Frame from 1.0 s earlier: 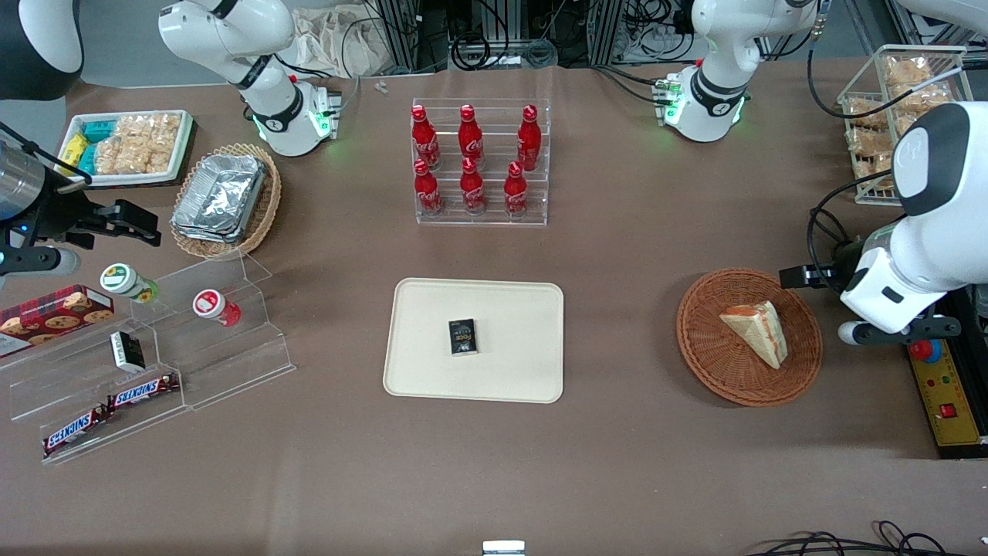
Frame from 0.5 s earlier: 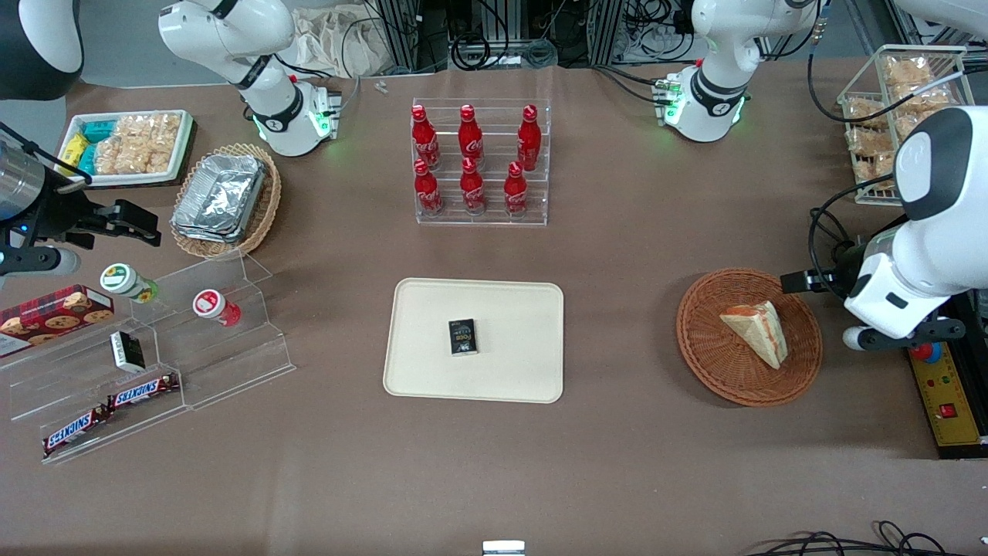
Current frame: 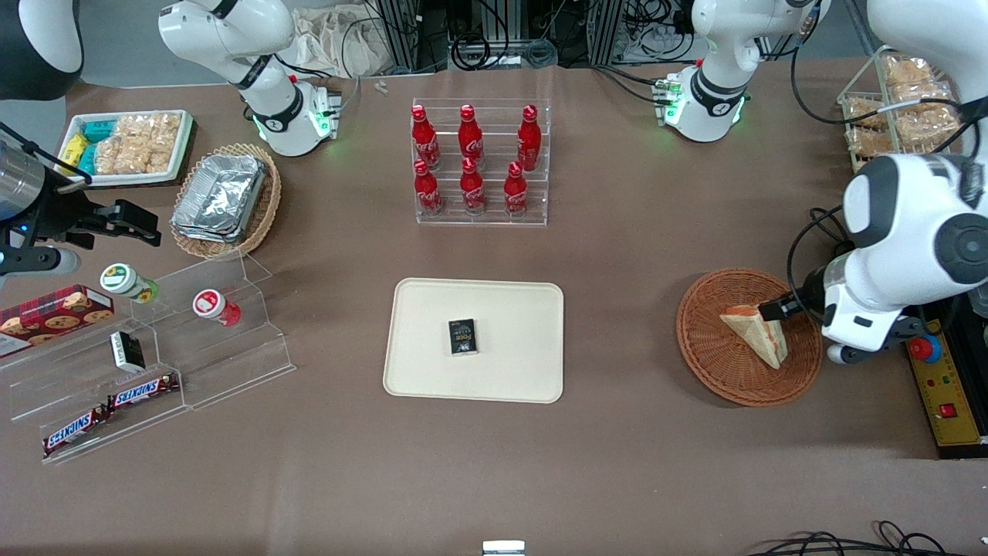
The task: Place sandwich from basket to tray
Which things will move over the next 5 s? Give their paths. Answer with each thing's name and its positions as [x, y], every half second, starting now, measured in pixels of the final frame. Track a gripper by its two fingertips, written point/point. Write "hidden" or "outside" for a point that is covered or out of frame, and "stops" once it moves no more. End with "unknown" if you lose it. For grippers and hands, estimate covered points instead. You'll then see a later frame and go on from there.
triangular wrapped sandwich: [756, 332] [756, 332] [756, 332] [756, 332] [759, 335] [761, 326] hidden hidden hidden hidden [540, 349]
gripper: [768, 318]/[811, 297] [754, 327]/[788, 304] [751, 326]/[782, 303] [748, 342]/[766, 318] [756, 345]/[766, 332] [723, 317]/[734, 313] [579, 306]/[590, 306] [550, 340]/[559, 339] [542, 344]/[552, 343] [522, 348]/[559, 342] [590, 349]/[639, 339]

